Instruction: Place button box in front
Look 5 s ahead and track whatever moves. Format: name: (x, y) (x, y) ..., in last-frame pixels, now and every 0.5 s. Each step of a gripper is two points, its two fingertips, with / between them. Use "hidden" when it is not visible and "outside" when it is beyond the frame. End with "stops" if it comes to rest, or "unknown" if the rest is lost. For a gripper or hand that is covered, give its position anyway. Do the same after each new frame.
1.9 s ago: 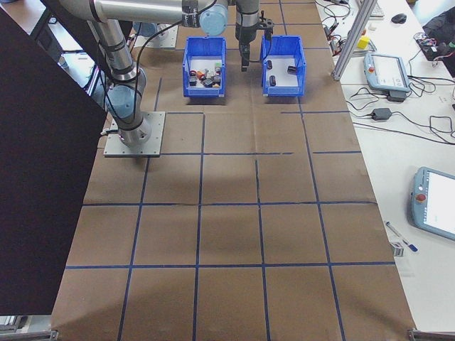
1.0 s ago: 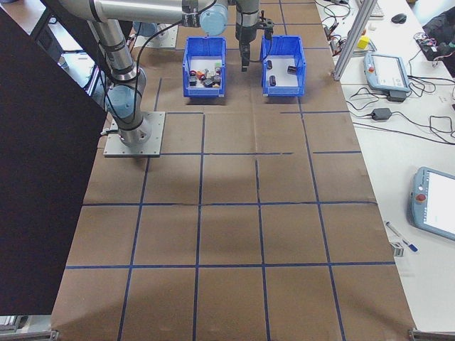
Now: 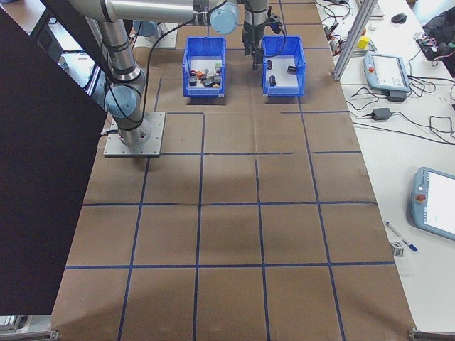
blue bin with colored buttons: (205, 67) (205, 67) (205, 67) (205, 67) (205, 67) (205, 67) (205, 67) (207, 67) (211, 66) (218, 66) (243, 64)
blue bin with black cylinders: (283, 65) (283, 65) (283, 65) (283, 65) (283, 65) (286, 64) (290, 62) (297, 67) (308, 79) (314, 91) (295, 99)
robot's left gripper: outside outside outside (200, 2)/(215, 7) (186, 22)/(203, 24) (187, 38)/(203, 41) (186, 52)/(203, 54) (186, 59)/(196, 61) (193, 65)/(193, 65) (202, 61)/(202, 61) (228, 51)/(228, 51)
robot's right gripper: (254, 54)/(267, 65) (260, 46)/(278, 51) (260, 40)/(279, 41) (258, 46)/(275, 47) (261, 56)/(272, 56) (267, 59)/(269, 59) (270, 52)/(271, 52) (279, 56)/(281, 56) (291, 69)/(292, 69) (292, 82)/(294, 81) (274, 89)/(275, 89)

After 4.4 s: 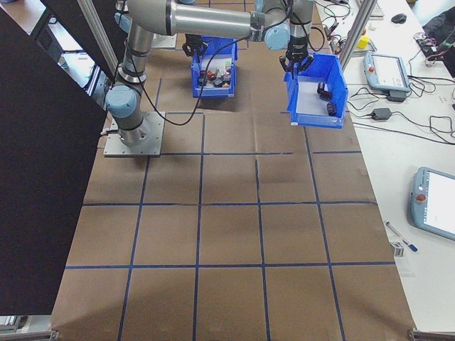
blue bin with colored buttons: (215, 66) (240, 64) (265, 62) (286, 60) (286, 62) (284, 63) (282, 65) stops
blue bin with black cylinders: (317, 90) (298, 98) (279, 105) (262, 112) (261, 112) (257, 112) (250, 111) (239, 109) (227, 107) (220, 101) (221, 90)
robot's left gripper: (200, 62)/(200, 62) (223, 51)/(223, 51) (257, 57)/(257, 57) (267, 59)/(268, 59) (265, 61)/(265, 61) (265, 62)/(267, 62) (261, 62)/(266, 62) (256, 60)/(269, 59) (253, 45)/(267, 46) (236, 4)/(250, 11) outside
robot's right gripper: (293, 80)/(295, 80) (278, 88)/(279, 88) (249, 96)/(250, 96) (238, 100)/(239, 100) (237, 101)/(239, 101) (234, 101)/(236, 101) (227, 100)/(229, 100) (216, 100)/(218, 100) (203, 99)/(205, 99) (200, 91)/(201, 91) (201, 82)/(203, 82)

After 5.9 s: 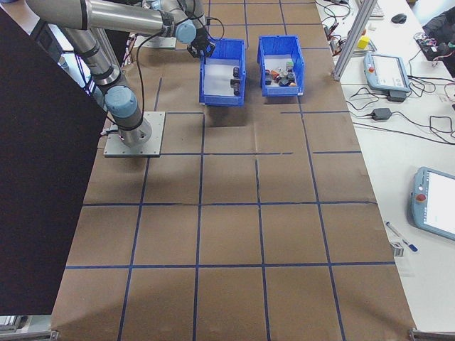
robot's right gripper: (204, 65)/(206, 65) (202, 64)/(204, 64) (202, 65)/(204, 65) (194, 64)/(211, 63) (194, 58)/(211, 57) (200, 53)/(218, 53) (218, 55)/(235, 58) (232, 57)/(248, 65) (248, 44)/(257, 57) (257, 49)/(260, 63) (254, 55)/(255, 69)

